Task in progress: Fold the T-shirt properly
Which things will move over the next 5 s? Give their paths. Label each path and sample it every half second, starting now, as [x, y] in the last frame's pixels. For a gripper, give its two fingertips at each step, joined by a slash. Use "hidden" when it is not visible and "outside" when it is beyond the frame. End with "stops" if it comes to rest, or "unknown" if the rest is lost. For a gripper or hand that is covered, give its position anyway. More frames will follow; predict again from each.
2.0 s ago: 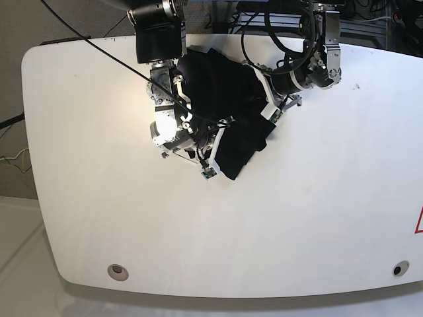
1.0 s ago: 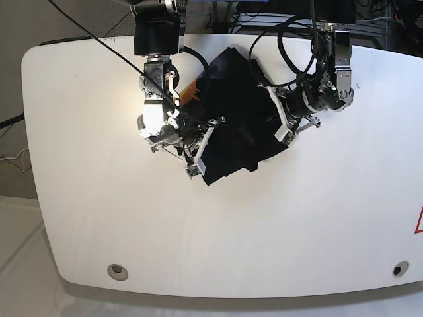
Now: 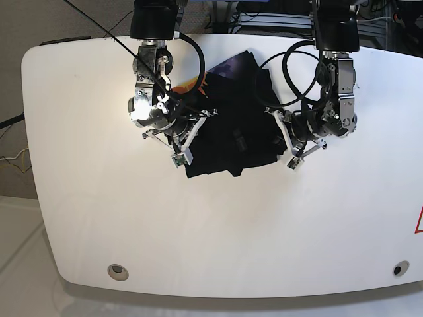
black T-shirt with colorful print: [228, 118] [228, 118] [228, 118] [227, 118] [222, 118] [211, 118] [211, 118] [202, 109] [204, 109] [219, 117] [236, 132]
robot's left gripper: [272, 141]/[272, 141] [258, 150]/[257, 150] [256, 156]/[256, 156] [257, 154]/[257, 154] [259, 158]/[259, 158] [249, 127]/[249, 127] [242, 109]/[242, 109] [225, 93]/[225, 93] [223, 94]/[223, 94] [228, 95]/[228, 95] [247, 115]/[247, 115]
robot's right gripper: [192, 130]/[192, 130] [194, 129]/[193, 129] [189, 124]/[188, 124] [188, 124]/[187, 124] [182, 129]/[182, 129] [169, 138]/[168, 138] [176, 130]/[176, 130] [171, 99]/[171, 99] [174, 96]/[173, 96] [188, 113]/[187, 113] [210, 126]/[209, 126]

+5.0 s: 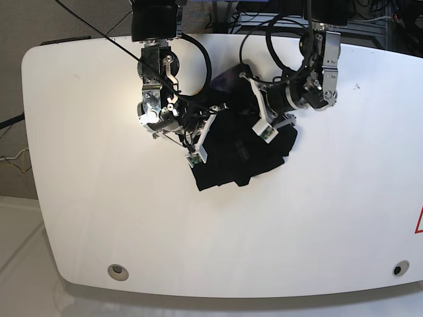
black T-shirt with colorful print: [236, 131] [238, 141] [243, 149] [246, 155] [243, 159] [229, 157] [217, 155] stops
robot's left gripper: [245, 113]/[245, 113] [261, 131]/[261, 131] [264, 138]/[264, 138] [272, 144]/[272, 144] [278, 150]/[278, 150] [289, 160]/[289, 160] [317, 185]/[317, 185] [336, 175]/[335, 175] [366, 156]/[366, 156] [372, 129]/[372, 129] [366, 113]/[366, 113]
robot's right gripper: [208, 125]/[208, 125] [210, 130]/[209, 131] [211, 142]/[210, 143] [210, 147]/[209, 147] [209, 153]/[209, 153] [184, 151]/[184, 152] [178, 159]/[177, 160] [152, 155]/[151, 155] [110, 116]/[109, 116] [78, 76]/[77, 76] [71, 65]/[71, 65]

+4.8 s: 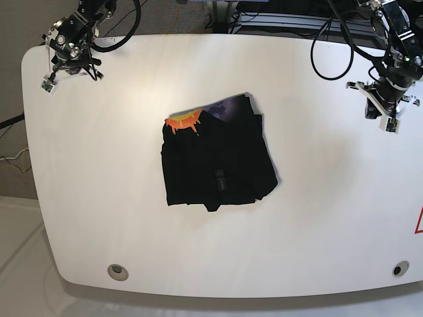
robot's left gripper: [369, 118]/[369, 118] [352, 99]/[352, 99] [342, 89]/[342, 89] [332, 94]/[332, 94] [340, 78]/[340, 78] [354, 56]/[354, 56] [357, 16]/[357, 16] [359, 5]/[359, 5] outside outside outside
robot's right gripper: [72, 69]/[72, 69] [66, 46]/[66, 46] [75, 15]/[75, 15] [97, 1]/[97, 1] [96, 1]/[96, 0] [97, 2]/[96, 2] [97, 2]/[97, 2] outside outside outside outside

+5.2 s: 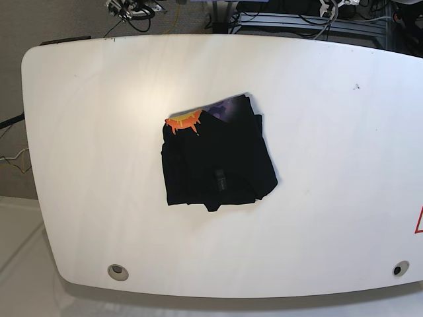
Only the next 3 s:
robot's left gripper: outside outside [309, 3]/[309, 3] [304, 8]/[304, 8] [305, 1]/[305, 1] [306, 3]/[306, 3] [301, 13]/[301, 13]

